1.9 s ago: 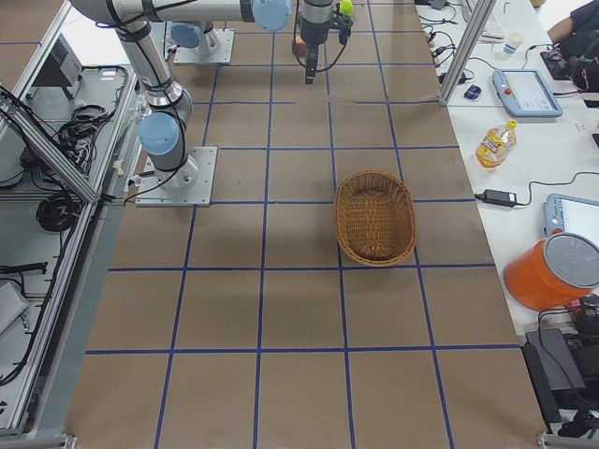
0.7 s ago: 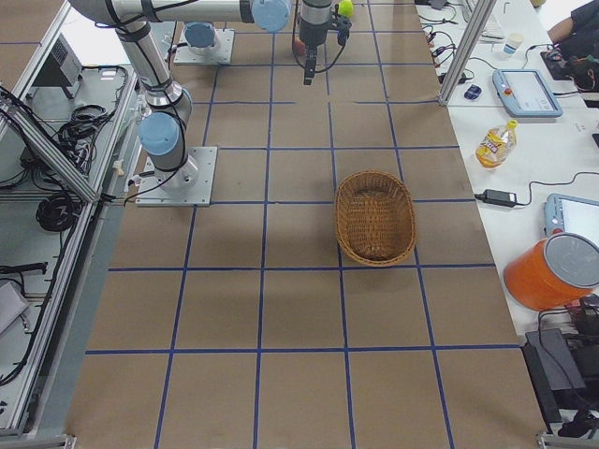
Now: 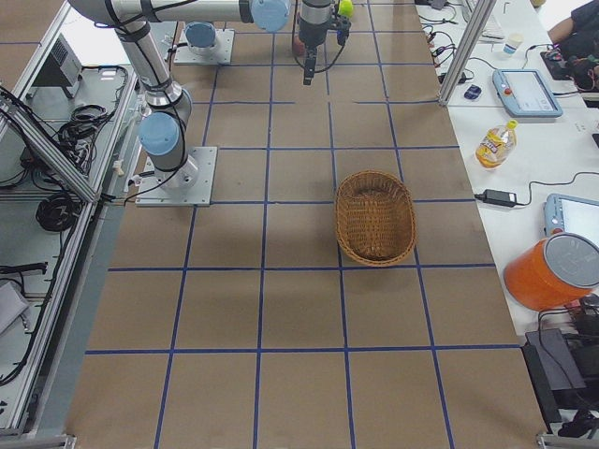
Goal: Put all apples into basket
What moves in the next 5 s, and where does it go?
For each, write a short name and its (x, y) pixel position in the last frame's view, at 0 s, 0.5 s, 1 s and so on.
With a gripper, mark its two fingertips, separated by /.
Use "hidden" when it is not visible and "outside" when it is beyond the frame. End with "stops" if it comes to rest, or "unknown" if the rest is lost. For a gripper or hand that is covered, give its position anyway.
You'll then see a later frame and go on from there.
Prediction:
red-yellow apple: (300, 47) (310, 49) (320, 50) (328, 56) (332, 72) (336, 88) (338, 94) stops
robot's left gripper: (303, 31)/(304, 41) (299, 40)/(299, 50) (307, 40)/(308, 49) (331, 53)/(333, 62) (335, 79)/(337, 88) (341, 76)/(342, 88) (341, 18)/(341, 28) outside outside/(308, 6) (307, 11)/(308, 20) (307, 14)/(306, 22)
robot's right gripper: (308, 65)/(307, 84) (308, 65)/(307, 84) (308, 65)/(308, 85) (309, 66)/(308, 85) (308, 66)/(307, 86) (309, 68)/(308, 87) (314, 78)/(313, 97) (329, 70)/(323, 86) (332, 71)/(325, 87) (333, 76)/(326, 91) (337, 84)/(330, 99)

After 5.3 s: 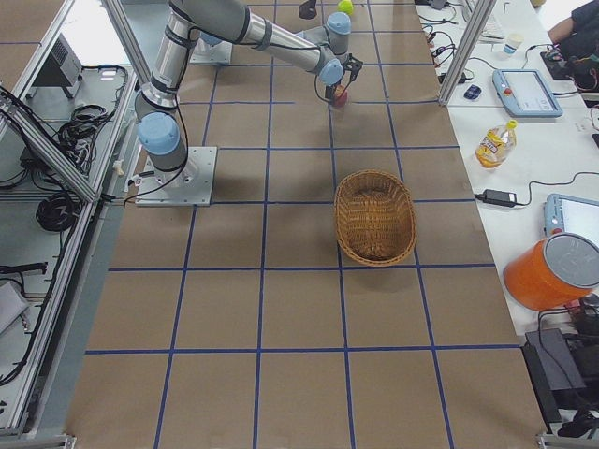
red-yellow apple: (338, 94) (341, 96) (346, 102) (357, 150) (369, 199) (373, 231) (366, 237) (362, 240) stops
dark red apple: (307, 10) hidden hidden hidden hidden (335, 94) stops
robot's left gripper: (310, 8)/(309, 15) (317, 22)/(318, 29) (321, 42)/(324, 49) (325, 73)/(330, 79) (329, 86)/(333, 93) (335, 77)/(339, 85) (343, 37)/(347, 45) outside/(346, 8) outside/(348, 3) outside/(344, 8) (342, 6)/(342, 14)
robot's right gripper: (337, 88)/(330, 103) (336, 91)/(330, 102) (343, 94)/(337, 106) (352, 141)/(350, 156) (364, 200)/(365, 217) (369, 226)/(371, 244) (367, 221)/(370, 243) (355, 159)/(357, 181) (349, 90)/(347, 109) (342, 70)/(340, 88) (336, 73)/(336, 90)

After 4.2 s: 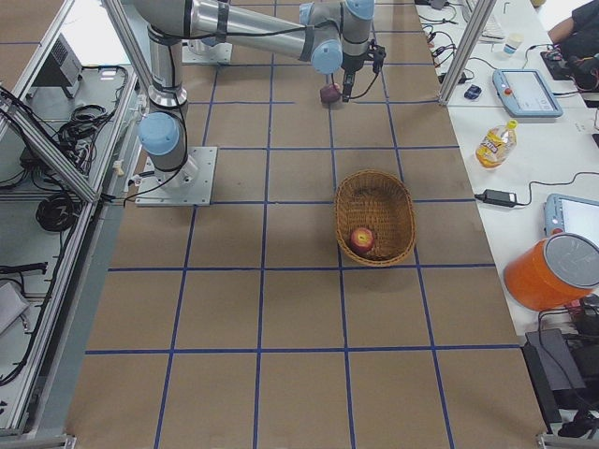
dark red apple: (330, 94) (330, 94) (330, 94) (330, 93) (330, 91) (330, 89) (339, 125) (351, 168) (364, 201) (367, 211) (367, 215)
green apple: hidden hidden hidden (345, 6) hidden hidden hidden hidden (336, 91) (335, 91) hidden
robot's left gripper: outside/(347, 4) (343, 2)/(343, 11) (343, 6)/(342, 15) (342, 5)/(341, 12) (339, 14)/(341, 19) (336, 28)/(338, 35) (335, 57)/(337, 65) (334, 83)/(336, 93) (334, 77)/(337, 89) (340, 14)/(342, 27) outside
robot's right gripper: (347, 77)/(344, 96) (339, 71)/(338, 88) (335, 76)/(336, 93) (331, 81)/(332, 97) (328, 86)/(330, 101) (330, 85)/(330, 98) (342, 108)/(341, 122) (353, 164)/(355, 182) (366, 195)/(368, 213) (368, 198)/(370, 219) (362, 156)/(366, 176)

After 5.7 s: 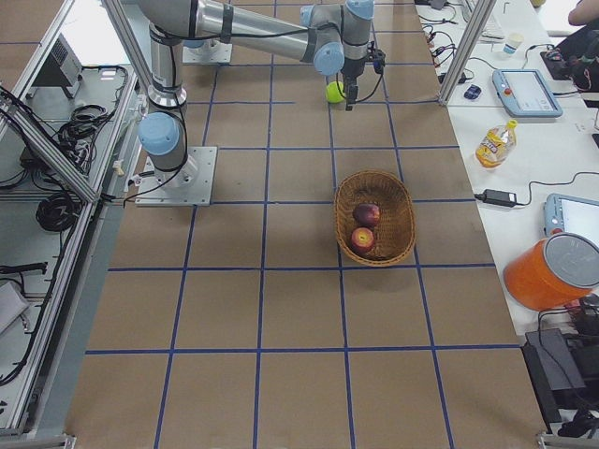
green apple: (335, 92) (335, 92) (335, 92) (335, 92) (335, 92) (336, 89) (342, 91) (352, 117) (360, 159) (362, 189) (355, 195)
robot's right gripper: (345, 92)/(348, 109) (339, 81)/(342, 97) (338, 77)/(341, 93) (335, 80)/(339, 96) (333, 86)/(337, 101) (335, 84)/(338, 98) (344, 86)/(345, 102) (356, 130)/(357, 148) (364, 172)/(366, 190) (364, 180)/(367, 197) (364, 170)/(367, 189)

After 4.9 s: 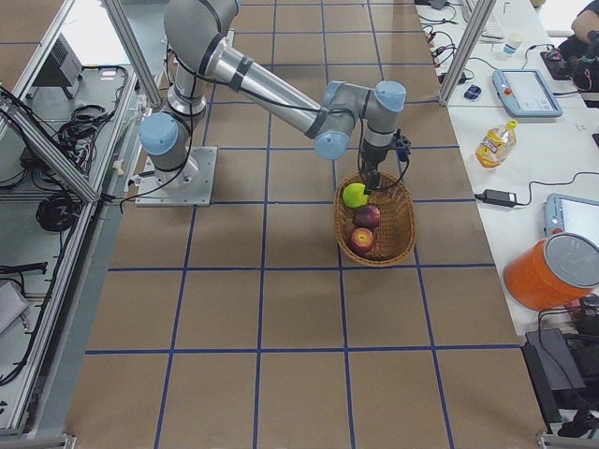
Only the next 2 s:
robot's right gripper: (364, 175)/(367, 194) (357, 138)/(360, 157) (328, 88)/(328, 105) (309, 63)/(308, 83) (311, 68)/(309, 89)

